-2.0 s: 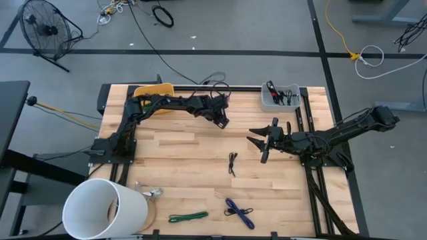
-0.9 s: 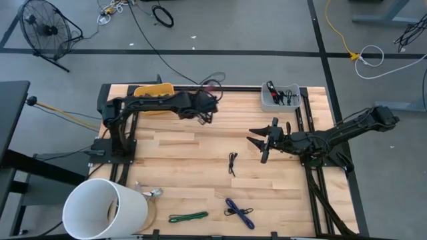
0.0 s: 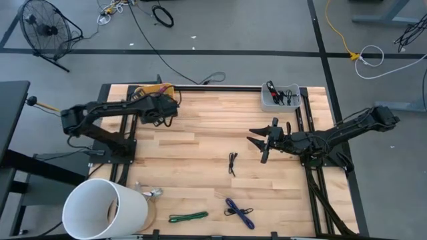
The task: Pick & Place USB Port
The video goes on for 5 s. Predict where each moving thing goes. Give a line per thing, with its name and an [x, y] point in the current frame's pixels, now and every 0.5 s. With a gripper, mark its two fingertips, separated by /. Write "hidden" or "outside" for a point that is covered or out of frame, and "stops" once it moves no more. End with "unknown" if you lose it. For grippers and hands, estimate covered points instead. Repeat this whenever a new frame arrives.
robot's left gripper: [147, 103]/[147, 103] [140, 101]/[140, 102] [140, 97]/[142, 100] [152, 106]/[155, 109] [178, 141]/[179, 144] [181, 174]/[180, 179] [186, 198]/[184, 206] [188, 210]/[187, 219] [188, 212]/[188, 220] [186, 217]/[186, 224] [186, 215]/[186, 223]

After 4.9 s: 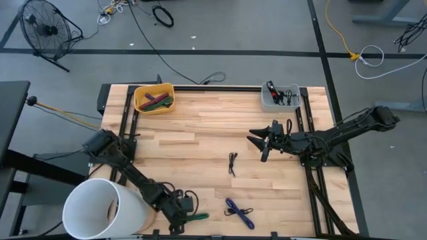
green coiled cable: [189, 217] [190, 217] [190, 216] [182, 180] [167, 141] [151, 118] [150, 106] [152, 102] stops
lamp with white shade: [108, 209] [108, 209] [108, 209] [108, 209] [108, 209] [108, 209] [108, 209] [110, 204] [112, 196] [112, 197] [111, 202]
robot's left gripper: [186, 215]/[187, 223] [186, 214]/[187, 220] [188, 214]/[188, 215] [181, 183]/[181, 183] [168, 141]/[168, 141] [152, 121]/[152, 121] [152, 106]/[152, 106] [150, 98]/[150, 99] [151, 97]/[151, 97] [149, 95]/[151, 97] [150, 98]/[154, 103]

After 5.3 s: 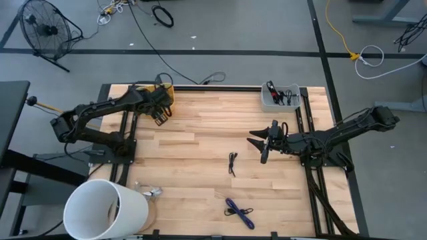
black USB cable: [232, 163] [232, 163] [232, 163] [232, 163] [232, 163] [232, 163] [232, 163] [232, 163] [233, 159] [254, 134] [276, 107]
robot's left gripper: [153, 105]/[157, 110] [178, 122]/[181, 128] [197, 149]/[197, 156] [213, 150]/[214, 158] [223, 141]/[223, 148] stops
robot's right gripper: [247, 139]/[249, 133] [247, 138]/[250, 132] [247, 138]/[250, 132] [246, 142]/[248, 135] [243, 150]/[244, 144] [235, 166]/[238, 162] [229, 170]/[234, 167] [231, 169]/[235, 166] [235, 166]/[235, 166] [251, 143]/[251, 143] [278, 106]/[278, 106]

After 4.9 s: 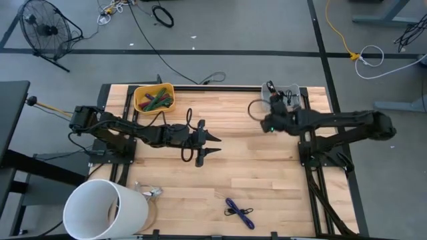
black USB cable: [275, 109] [280, 97] hidden hidden hidden hidden hidden hidden [276, 97] stops
robot's right gripper: [274, 113]/[274, 113] [283, 92]/[283, 92] [276, 94]/[276, 94] [277, 97]/[277, 97] [273, 98]/[277, 95] [268, 95]/[273, 92] [238, 114]/[241, 110] [238, 163]/[240, 159] [239, 206]/[241, 201] [236, 215]/[239, 210] [236, 212]/[239, 206]

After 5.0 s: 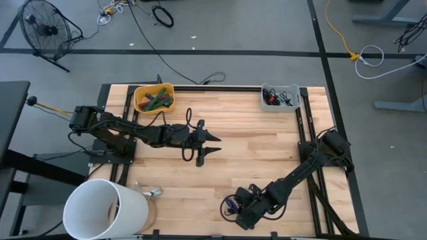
blue coiled cable: [240, 214] [240, 207] [239, 201] [239, 194] [235, 171] [226, 149] [216, 144] [198, 130] [177, 114] [163, 103] [159, 100]
robot's left gripper: [222, 141]/[222, 148] [222, 141]/[222, 148] [222, 141]/[222, 148] [222, 141]/[222, 148] [223, 142]/[223, 149] [224, 145]/[223, 152] [225, 146]/[223, 153] [224, 148]/[224, 148] [203, 125]/[204, 125] [168, 102]/[169, 102] [161, 99]/[161, 99]
robot's right gripper: [236, 212]/[239, 206] [235, 213]/[238, 207] [234, 210]/[234, 210] [235, 190]/[235, 190] [243, 158]/[243, 158] [224, 149]/[224, 149] [213, 143]/[213, 143] [212, 145]/[214, 142] [217, 149]/[220, 143] [216, 166]/[218, 160] [216, 169]/[218, 163]

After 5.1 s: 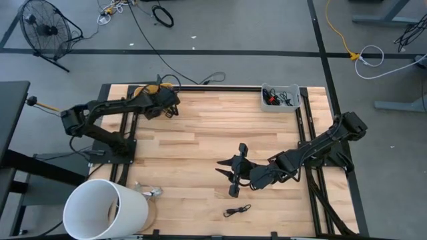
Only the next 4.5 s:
robot's left gripper: [159, 99]/[159, 99] [150, 94]/[150, 95] [148, 93]/[151, 95] [148, 93]/[151, 95] [146, 92]/[152, 96] [146, 92]/[152, 96] [168, 109]/[173, 114] [195, 144]/[196, 150] [210, 171]/[208, 180] [213, 162]/[213, 172]
robot's right gripper: [216, 169]/[218, 163] [216, 169]/[217, 164] [217, 169]/[218, 164] [217, 169]/[218, 164] [217, 169]/[218, 164] [217, 169]/[218, 164] [217, 169]/[218, 164] [217, 170]/[218, 164] [217, 172]/[218, 166] [222, 199]/[221, 193]

